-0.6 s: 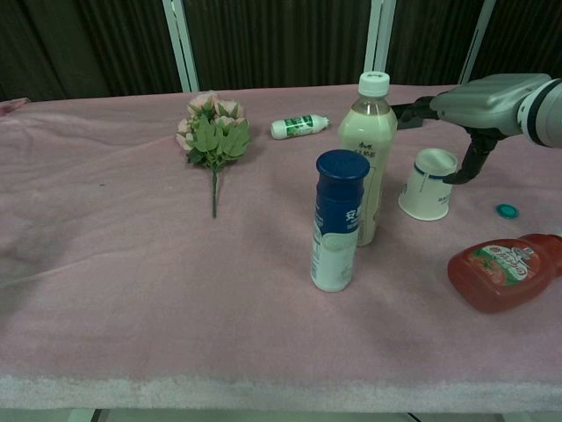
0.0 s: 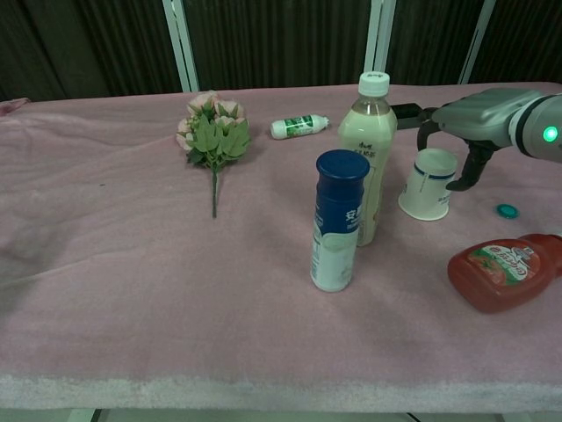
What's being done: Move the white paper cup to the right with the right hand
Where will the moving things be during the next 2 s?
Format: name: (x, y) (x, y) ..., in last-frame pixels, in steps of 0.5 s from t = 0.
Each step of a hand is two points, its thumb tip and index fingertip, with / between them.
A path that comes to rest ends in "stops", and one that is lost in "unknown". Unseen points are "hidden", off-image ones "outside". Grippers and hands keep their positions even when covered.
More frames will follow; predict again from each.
white paper cup: (428, 186) (433, 179) (519, 178) (518, 190) (519, 191)
right robot hand: (447, 187)/(421, 150) (444, 185)/(425, 148) (537, 186)/(507, 149) (539, 191)/(508, 152) (560, 156)/(547, 104)

